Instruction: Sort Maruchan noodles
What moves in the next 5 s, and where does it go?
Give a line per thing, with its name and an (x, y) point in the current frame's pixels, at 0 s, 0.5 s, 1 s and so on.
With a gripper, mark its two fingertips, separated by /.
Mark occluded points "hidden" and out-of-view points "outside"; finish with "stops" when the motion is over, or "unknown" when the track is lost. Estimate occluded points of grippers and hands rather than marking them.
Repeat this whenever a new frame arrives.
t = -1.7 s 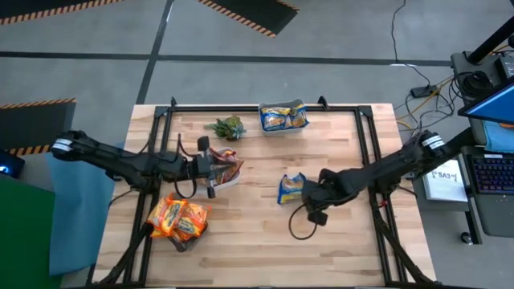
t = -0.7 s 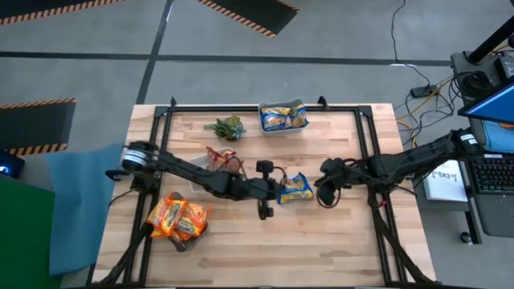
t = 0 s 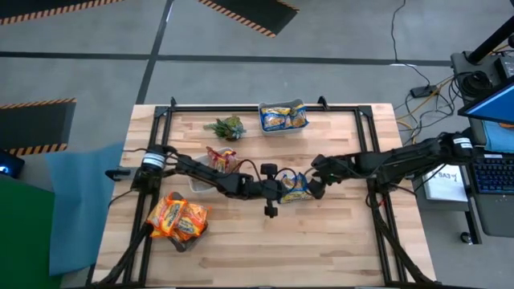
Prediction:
blue Maruchan noodle packet: (295, 189) (293, 191) (291, 193) (290, 192) (285, 178) (280, 150) (276, 123) (276, 119) (278, 118) stops
robot's left gripper: (286, 189)/(286, 189) (283, 191)/(283, 191) (283, 192)/(283, 192) (278, 190)/(278, 190) (269, 183)/(269, 183) (251, 166)/(251, 166) (248, 164)/(248, 164) (247, 166)/(247, 166) (246, 169)/(246, 169) (235, 168)/(235, 168) (235, 168)/(235, 168)
robot's right gripper: (305, 186)/(311, 176) (296, 194)/(299, 184) (288, 197)/(290, 190) (290, 192)/(290, 192) (290, 181)/(290, 180) (281, 151)/(281, 150) (275, 123)/(276, 123) (277, 111)/(277, 111) (284, 101)/(287, 99) (270, 87)/(272, 85) (267, 96)/(267, 96)

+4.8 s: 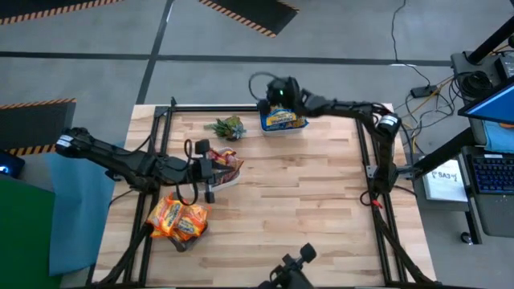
robot's left gripper: (235, 168)/(235, 168) (235, 168)/(235, 168) (235, 168)/(235, 168) (235, 168)/(235, 168) (235, 168)/(235, 168) (220, 175)/(220, 175) (198, 165)/(198, 165) (193, 162)/(193, 162) (195, 153)/(195, 153) stops
robot's right gripper: (266, 89)/(266, 89) (273, 105)/(273, 105) (267, 102)/(267, 102) (268, 101)/(268, 101) (268, 107)/(268, 107) (268, 115)/(268, 115) (308, 146)/(308, 146) (331, 153)/(331, 153) (328, 157)/(328, 157) (322, 164)/(322, 164) (322, 164)/(322, 164)

